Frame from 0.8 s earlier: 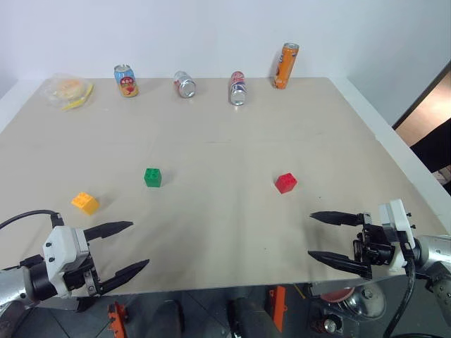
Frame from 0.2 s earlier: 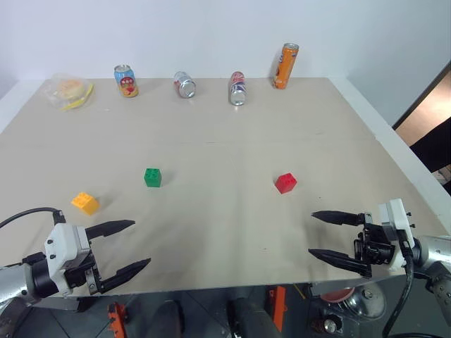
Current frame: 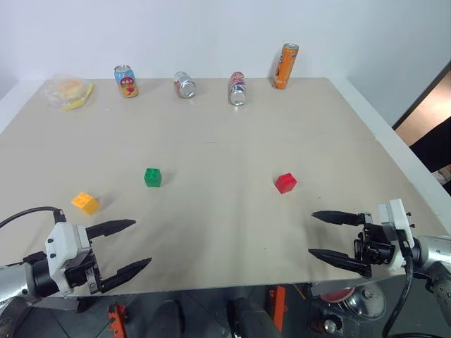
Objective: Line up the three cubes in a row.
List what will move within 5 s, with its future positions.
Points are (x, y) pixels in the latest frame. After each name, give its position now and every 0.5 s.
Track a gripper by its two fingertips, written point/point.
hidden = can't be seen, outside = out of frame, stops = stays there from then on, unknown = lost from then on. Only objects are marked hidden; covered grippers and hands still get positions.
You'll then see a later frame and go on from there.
red cube: (285, 183) (285, 183) (284, 182) (277, 178) (269, 174) (255, 209) (252, 220) stops
green cube: (153, 177) (153, 177) hidden hidden hidden (153, 177) (153, 177) (153, 177) (153, 177) (153, 177) (180, 195)
left gripper: (136, 222)/(151, 258) (157, 158)/(182, 182) (198, 154)/(217, 182) (200, 162)/(217, 192) (202, 169)/(216, 201) (184, 192)/(193, 228) (179, 189)/(192, 223) (147, 170)/(173, 180) (132, 167)/(166, 164) (140, 173)/(166, 171) (177, 189)/(191, 198)
right gripper: (311, 215)/(308, 250) (308, 165)/(285, 180) (293, 175)/(265, 182) (277, 172)/(258, 180) (260, 169)/(252, 179) (241, 205)/(241, 220) (239, 210)/(243, 236) (231, 172)/(230, 203) (226, 146)/(218, 176) (227, 144)/(218, 174) (239, 162)/(237, 196)

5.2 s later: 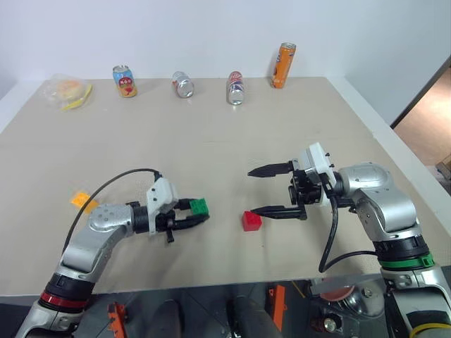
green cube: (199, 208) (207, 223) stops
yellow cube: (85, 202) (85, 202) (85, 202) (85, 202) (85, 202) (80, 202) (113, 203) (144, 213) (156, 222) (157, 226) (156, 226)
left gripper: (199, 201)/(209, 216) (209, 215)/(216, 232) (211, 211)/(216, 236) (163, 164)/(185, 187) (75, 174)/(102, 189) (80, 192)/(104, 205) (120, 197)/(132, 208) (155, 208)/(159, 221) (168, 218)/(169, 233) (170, 220)/(169, 240) (161, 189)/(167, 218)
right gripper: (247, 174)/(250, 211) (248, 177)/(251, 215) (249, 178)/(252, 215) (235, 161)/(237, 199) (205, 156)/(206, 194) (204, 156)/(206, 194) (214, 163)/(217, 201) (228, 175)/(231, 212) (237, 182)/(239, 219) (239, 182)/(240, 219) (252, 181)/(253, 217)

